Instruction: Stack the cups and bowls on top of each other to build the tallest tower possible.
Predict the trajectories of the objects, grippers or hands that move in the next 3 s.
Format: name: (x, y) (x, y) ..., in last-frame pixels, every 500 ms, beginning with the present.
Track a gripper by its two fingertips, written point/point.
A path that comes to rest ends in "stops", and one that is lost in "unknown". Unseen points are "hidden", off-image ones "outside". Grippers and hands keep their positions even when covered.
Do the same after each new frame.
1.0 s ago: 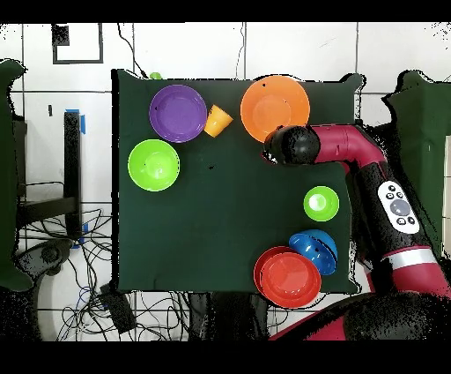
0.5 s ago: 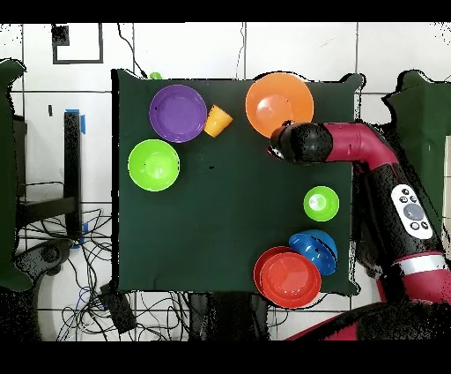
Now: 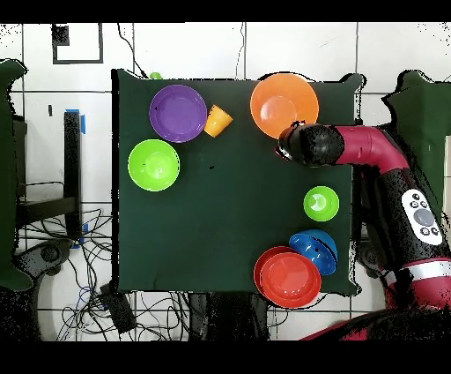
large orange bowl: (285, 107) (285, 106) (287, 105) (294, 123) (316, 152) (363, 166) (396, 174)
gripper: (282, 143)/(283, 142) (283, 141)/(284, 140) (282, 140)/(283, 140) (283, 146)/(283, 146) (311, 181)/(311, 181) (352, 198)/(352, 198) (366, 216)/(366, 216)

